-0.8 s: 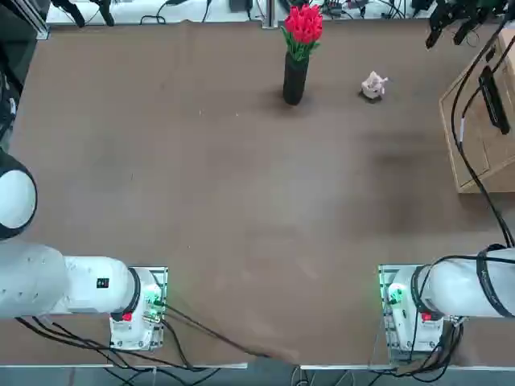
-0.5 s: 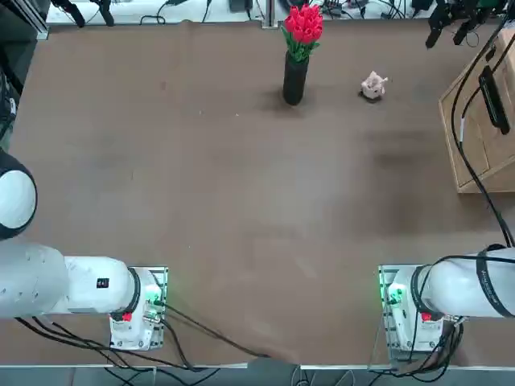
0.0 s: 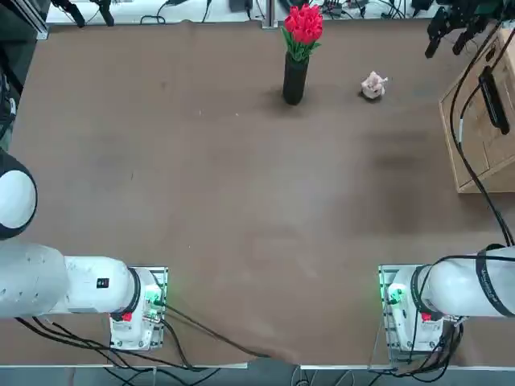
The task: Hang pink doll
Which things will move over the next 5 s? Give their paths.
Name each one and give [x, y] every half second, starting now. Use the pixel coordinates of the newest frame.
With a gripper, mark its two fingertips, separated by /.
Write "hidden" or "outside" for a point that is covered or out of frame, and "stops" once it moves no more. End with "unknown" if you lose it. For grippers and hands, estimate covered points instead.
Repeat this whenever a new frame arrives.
pink plush doll: [373, 86] [373, 86] [373, 86] [373, 86] [373, 86] [373, 86] [373, 86] [373, 86] [374, 86] [384, 81] [408, 72]
right gripper: [427, 57]/[455, 54] [427, 76]/[456, 77] [395, 69]/[420, 79] [378, 65]/[391, 83] [371, 68]/[372, 88] [374, 76]/[367, 94] [377, 81]/[369, 98] [376, 84]/[371, 95] [376, 85]/[372, 93] [385, 78]/[381, 86] [407, 69]/[402, 75]

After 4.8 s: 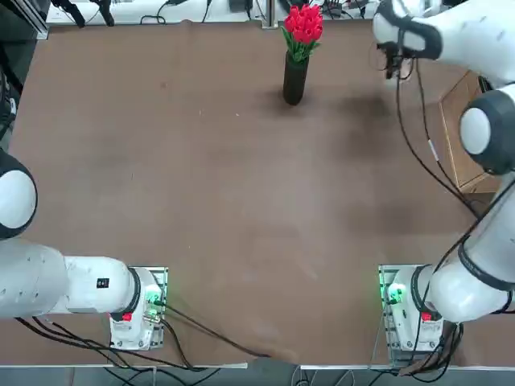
pink plush doll: [394, 75] [421, 70] [448, 65] [468, 62] [467, 65] [465, 68] stops
right gripper: [394, 72]/[389, 78] [421, 66]/[415, 72] [448, 60]/[441, 67] [468, 57]/[461, 64] [467, 61]/[460, 68] [465, 65]/[457, 72] [458, 64]/[457, 75] [451, 56]/[460, 75] [451, 50]/[463, 74] outside outside

